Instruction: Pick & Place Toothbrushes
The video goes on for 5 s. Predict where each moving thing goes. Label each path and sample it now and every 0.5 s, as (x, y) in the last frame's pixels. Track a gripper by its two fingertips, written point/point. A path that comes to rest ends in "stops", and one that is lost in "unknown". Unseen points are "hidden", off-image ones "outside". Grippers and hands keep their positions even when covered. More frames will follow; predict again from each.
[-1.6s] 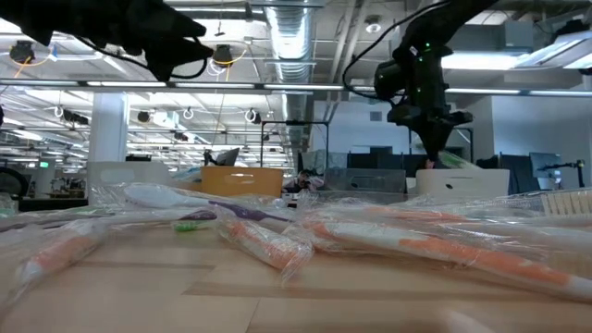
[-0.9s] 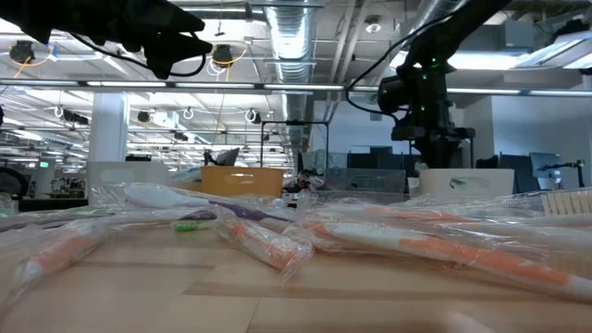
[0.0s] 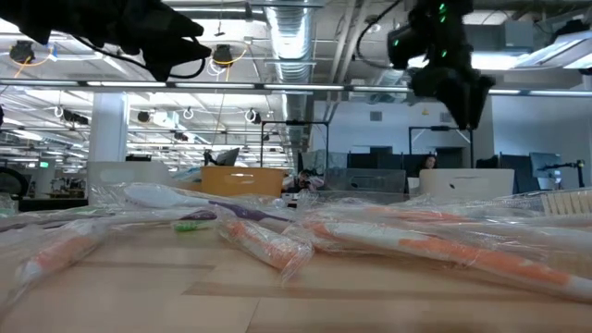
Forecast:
robot's right gripper: (463, 127)/(473, 127) (503, 45)/(512, 56) (489, 4)/(477, 32) (442, 32)/(428, 41) (434, 112)/(426, 119) (439, 163)/(427, 165) (418, 202)/(411, 198) (410, 209)/(407, 206) (414, 211)/(409, 209) (411, 207)/(404, 204) (409, 233)/(402, 225)

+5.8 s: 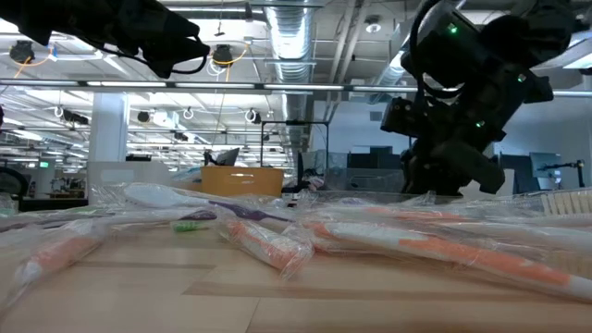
orange wrapped toothbrush: hidden hidden hidden (347, 1) (328, 1) (328, 1) (333, 1) (315, 9) (250, 22) (249, 108) (248, 148)
robot's left gripper: (208, 50)/(198, 33) (210, 41)/(200, 25) (231, 14)/outside outside outside outside outside outside (253, 7)/(253, 7) (259, 105)/(259, 104) (257, 145)/(258, 144)
robot's right gripper: (395, 235)/(395, 234) (384, 166)/(384, 166) outside outside outside outside outside outside outside outside outside

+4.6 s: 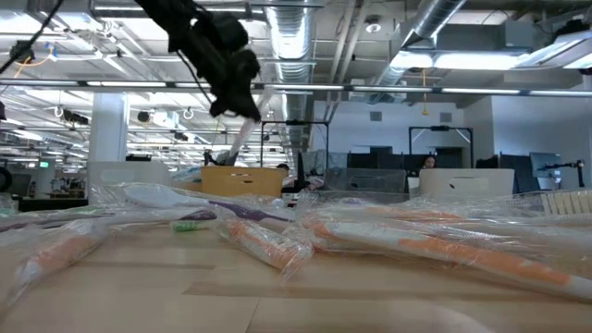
orange wrapped toothbrush: (249, 125) (248, 153) (248, 165) hidden hidden hidden hidden hidden hidden hidden hidden
robot's left gripper: (257, 119)/(258, 119) (257, 153)/(258, 152) (256, 157)/(258, 154) (247, 161)/(252, 156) (244, 69)/(246, 57) (225, 23)/outside (220, 9)/outside stops
robot's right gripper: outside outside (348, 1)/outside outside (361, 7)/(367, 35) (429, 95)/(423, 127) (494, 209)/(478, 214) (496, 209)/(477, 217) (471, 210)/(457, 217) (467, 234)/(455, 236) (466, 237)/(457, 239)

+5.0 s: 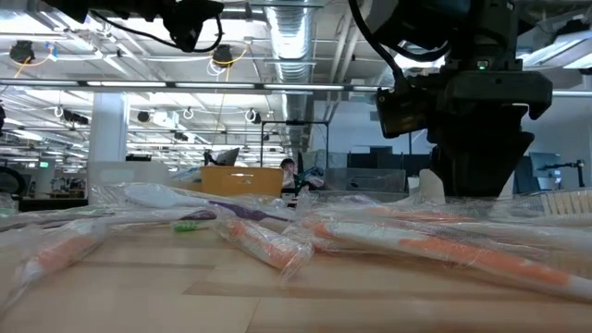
blue wrapped toothbrush: hidden hidden (407, 203) (414, 146) (352, 88) (290, 30) (271, 27) (269, 33) (259, 42) (223, 48) (185, 71)
robot's left gripper: (221, 7)/outside (221, 7)/outside (221, 8)/outside (217, 29)/(200, 5) (212, 18)/(193, 3) (235, 12)/outside outside outside (257, 4)/(256, 3) (230, 26)/(230, 25) (191, 73)/(191, 72)
robot's right gripper: (466, 237)/(457, 239) (462, 249)/(460, 249) (454, 241)/(454, 241) (459, 156)/(459, 156) (351, 60)/(352, 60) (289, 34)/(290, 34) (282, 50)/(283, 50) (280, 54)/(283, 55) (336, 87)/(344, 80) (422, 98)/(425, 88) (423, 97)/(426, 87)

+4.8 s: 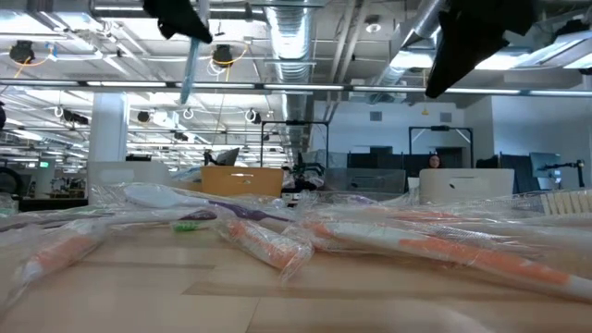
blue wrapped toothbrush: (195, 45) (169, 109) (163, 126) (157, 143) (163, 155) (173, 166) (181, 175) stops
robot's left gripper: (208, 44)/(208, 43) (184, 109)/(184, 108) (174, 123)/(174, 123) (169, 148)/(169, 148) (167, 159)/(167, 159) (171, 159)/(171, 158) (174, 139)/(175, 139) (188, 95)/(188, 91) (204, 107)/(206, 95) (220, 71)/(215, 50) (217, 90)/(212, 73)
robot's right gripper: (427, 95)/(429, 85) (420, 96)/(423, 87) (418, 96)/(422, 87) (420, 106)/(424, 96) (422, 117)/(426, 105) (422, 117)/(425, 105) (423, 117)/(427, 105) (441, 128)/(440, 117) (503, 145)/(486, 139) (505, 150)/(485, 140) (476, 176)/(454, 169)

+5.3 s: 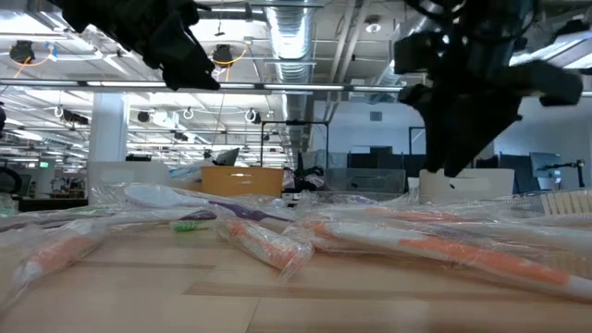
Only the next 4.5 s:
orange wrapped toothbrush: hidden hidden hidden hidden (433, 171) (425, 109) (394, 24) (362, 12) (332, 17) (302, 22)
purple wrapped toothbrush: (356, 203) (356, 203) (358, 204) (359, 205) (388, 185) (406, 194) (405, 208) stops
teal wrapped toothbrush: hidden hidden hidden hidden (356, 188) (353, 164) (363, 195) (365, 204) stops
robot's left gripper: (218, 87)/(212, 69) (218, 80)/(209, 61) (209, 103)/(198, 87) (207, 118)/(194, 103) (207, 118)/(195, 101) (216, 91)/(200, 72) (222, 41)/(190, 30) outside outside outside
robot's right gripper: (449, 177)/(433, 173) (444, 228)/(427, 220) (452, 248)/(440, 242) (450, 245)/(445, 243) (479, 198)/(474, 198) (488, 115)/(482, 116) (406, 24)/(401, 27) (319, 8)/(316, 9) (299, 22)/(297, 22) (298, 24)/(297, 25)

